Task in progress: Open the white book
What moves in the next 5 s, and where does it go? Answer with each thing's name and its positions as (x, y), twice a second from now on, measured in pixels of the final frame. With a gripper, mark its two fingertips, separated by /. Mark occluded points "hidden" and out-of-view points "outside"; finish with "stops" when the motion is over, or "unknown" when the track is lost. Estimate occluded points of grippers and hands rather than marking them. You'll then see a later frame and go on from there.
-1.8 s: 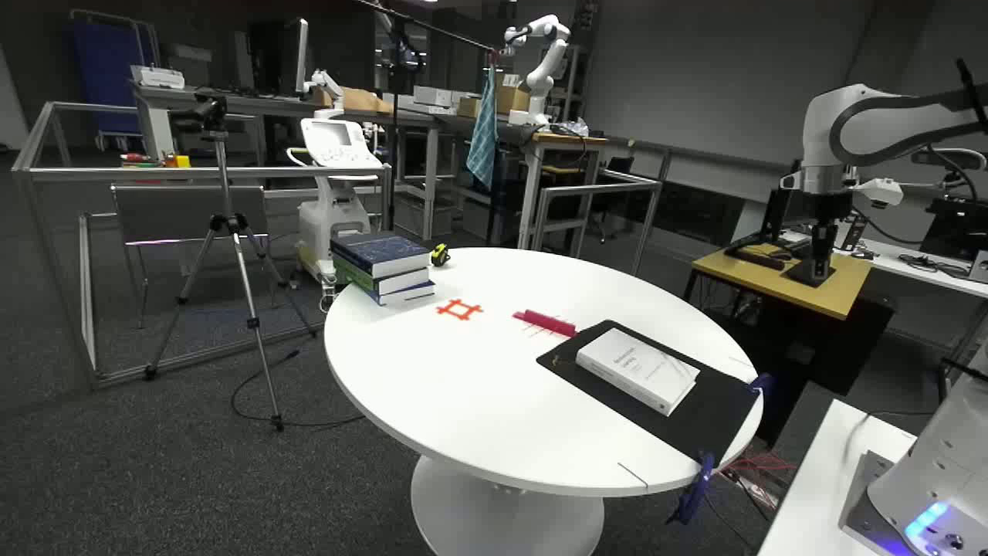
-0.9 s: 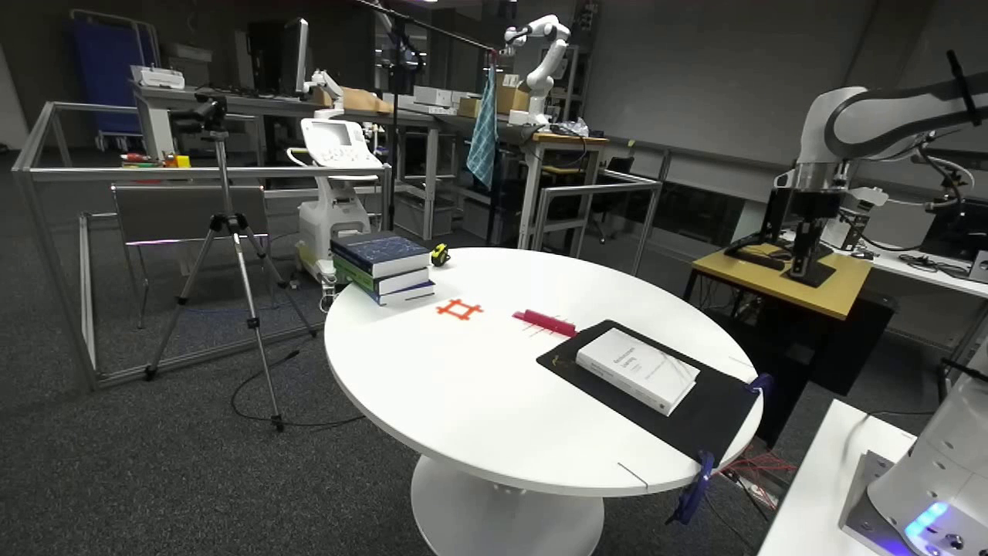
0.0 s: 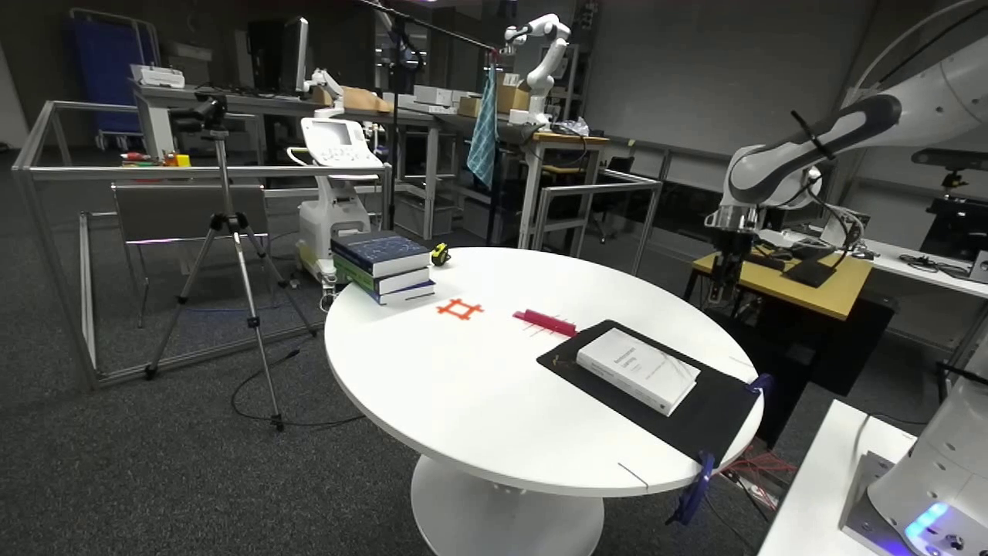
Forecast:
gripper: (725, 300)/(714, 303) (718, 302)/(707, 306) (706, 316)/(692, 316) (687, 332)/(673, 334) (669, 340)/(658, 343) (666, 347)/(658, 348) (666, 350)/(660, 349) (664, 360)/(659, 359) (663, 359)/(659, 360) (658, 346)/(656, 347) (665, 340)/(664, 341)

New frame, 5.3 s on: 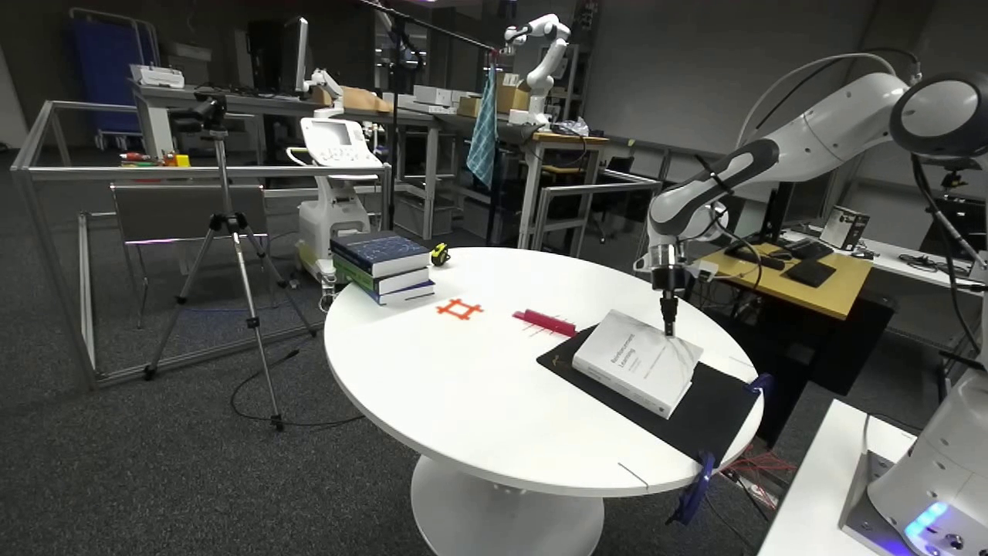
gripper: (671, 339)/(671, 339) (684, 337)/(688, 338) (692, 341)/(702, 345) (693, 355)/(711, 363) (696, 364)/(718, 376) (690, 373)/(712, 388) (687, 392)/(711, 414) (686, 394)/(711, 420) (687, 398)/(715, 427) (668, 389)/(691, 420) (645, 373)/(657, 404)

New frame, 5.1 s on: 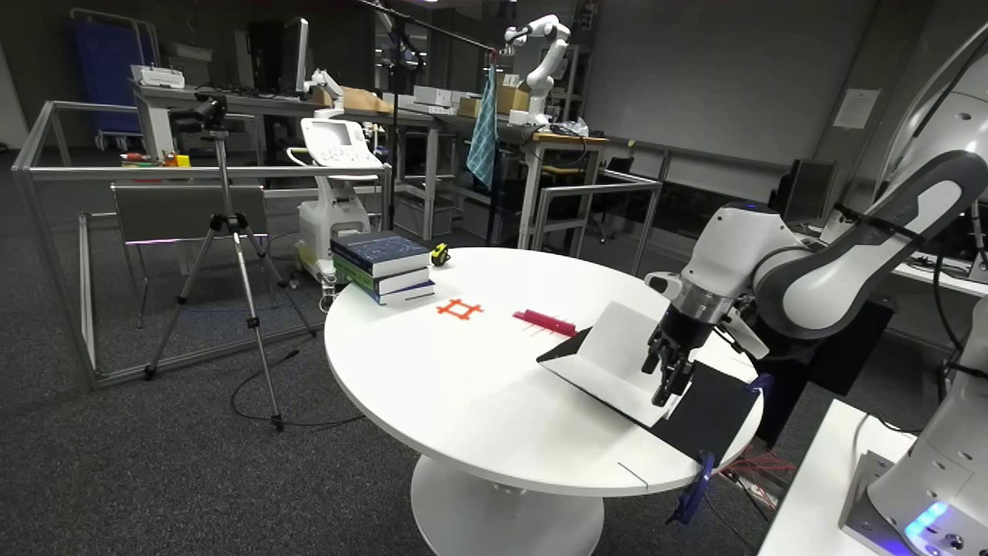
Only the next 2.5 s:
gripper: (644, 372)/(655, 403) (648, 374)/(655, 405) (667, 345)/(664, 371) (689, 291)/(679, 311) (728, 270)/(716, 288) (752, 260)/(743, 278)

